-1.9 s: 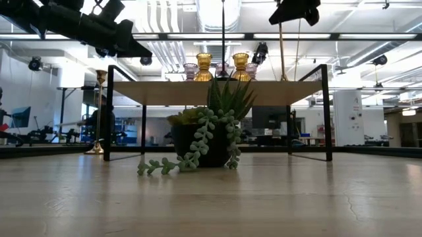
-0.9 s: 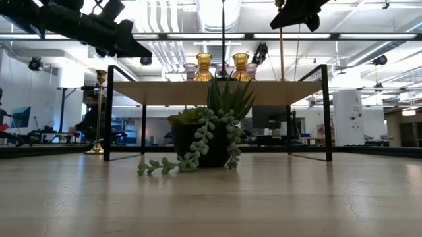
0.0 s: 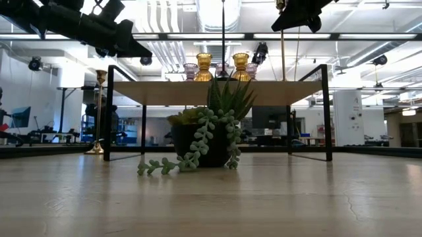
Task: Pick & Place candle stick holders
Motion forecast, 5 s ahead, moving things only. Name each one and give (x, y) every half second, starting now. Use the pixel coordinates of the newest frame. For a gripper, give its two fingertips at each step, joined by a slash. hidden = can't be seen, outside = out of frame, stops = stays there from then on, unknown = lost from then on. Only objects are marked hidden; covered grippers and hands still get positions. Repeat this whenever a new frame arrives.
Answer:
robot's right gripper: (272, 31)/(272, 31) (272, 32)/(273, 33) (275, 28)/(279, 35) (312, 14)/(313, 26) (345, 3)/(341, 8) (387, 19)/(387, 19) (368, 68)/(367, 68) (351, 110)/(351, 110) (344, 108)/(344, 108) stops

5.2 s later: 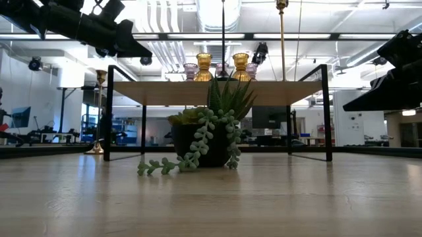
robot's left gripper: (148, 54)/(149, 54) (149, 54)/(149, 54) (130, 51)/(130, 51) (97, 67)/(97, 67) (91, 75)/(99, 78) (91, 72)/(100, 75) (87, 88)/(97, 91) (83, 93)/(94, 97) (89, 88)/(99, 90) (89, 94)/(102, 96) (95, 96)/(110, 97)

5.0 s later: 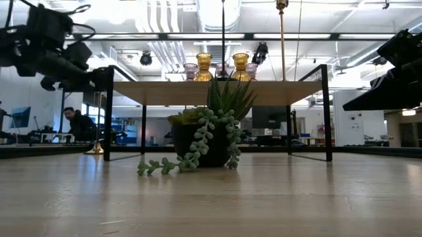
tall brass candlestick holder: (99, 113) (98, 112) (104, 97) (120, 59) (136, 22) (146, 22) (152, 34) (153, 39) (158, 40) stops
robot's left gripper: (95, 96)/(110, 97) (100, 103)/(110, 104) (113, 86)/(113, 86) (129, 22)/(129, 22) outside outside (161, 14)/(161, 14) (163, 24)/(163, 23) (167, 29)/(167, 29) stops

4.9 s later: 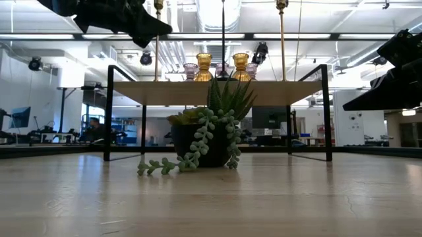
robot's left gripper: (167, 31)/(167, 30) (167, 35)/(165, 30) (137, 29)/(135, 21) (120, 21)/(120, 20) (117, 25)/(117, 24) (106, 30)/(105, 30) (95, 40)/(94, 39) (95, 53)/(95, 52) stops
robot's right gripper: (344, 108)/(344, 108) (344, 108)/(344, 108) (344, 108)/(344, 108) (344, 108)/(344, 108) (344, 108)/(344, 108) (344, 108)/(344, 108) (344, 108)/(344, 108) (344, 108)/(344, 108) (344, 108)/(344, 108) (343, 105)/(343, 105) (329, 85)/(329, 85)

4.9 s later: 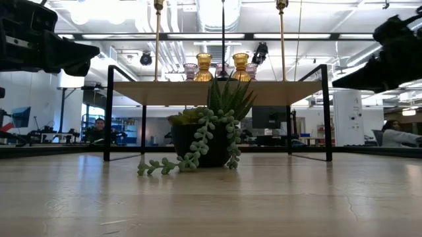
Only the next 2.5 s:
robot's right gripper: (333, 86)/(333, 86) (324, 73)/(324, 73) (328, 59)/(328, 59) (331, 61)/(331, 61) stops

